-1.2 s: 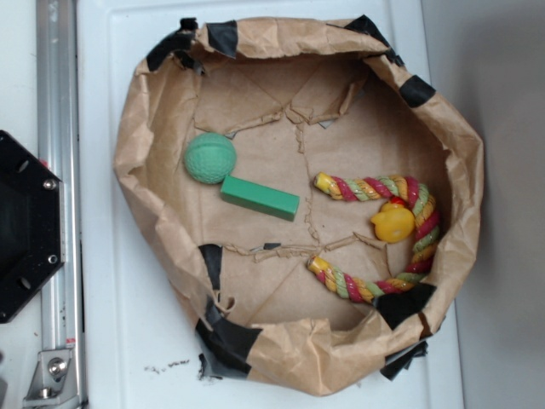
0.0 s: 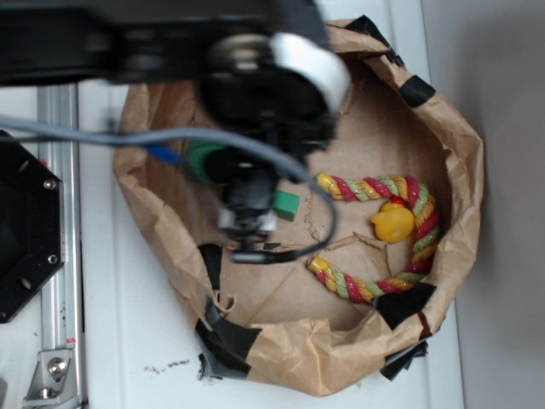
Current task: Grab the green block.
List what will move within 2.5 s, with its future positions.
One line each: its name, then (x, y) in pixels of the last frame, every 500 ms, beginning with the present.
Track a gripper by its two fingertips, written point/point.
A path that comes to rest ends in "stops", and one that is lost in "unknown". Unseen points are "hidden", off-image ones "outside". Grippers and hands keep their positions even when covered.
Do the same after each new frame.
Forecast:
green rectangular block: (260, 199) (259, 200) (255, 207) (308, 174) (329, 184) (335, 195)
green textured ball: (210, 158) (210, 158) hidden (220, 171) (216, 170) (215, 170)
black robot gripper: (264, 124)/(254, 187) (269, 169)/(253, 223) (258, 194)/(252, 220) (309, 159)/(306, 188) (328, 168)/(329, 201) (334, 178)/(336, 212)

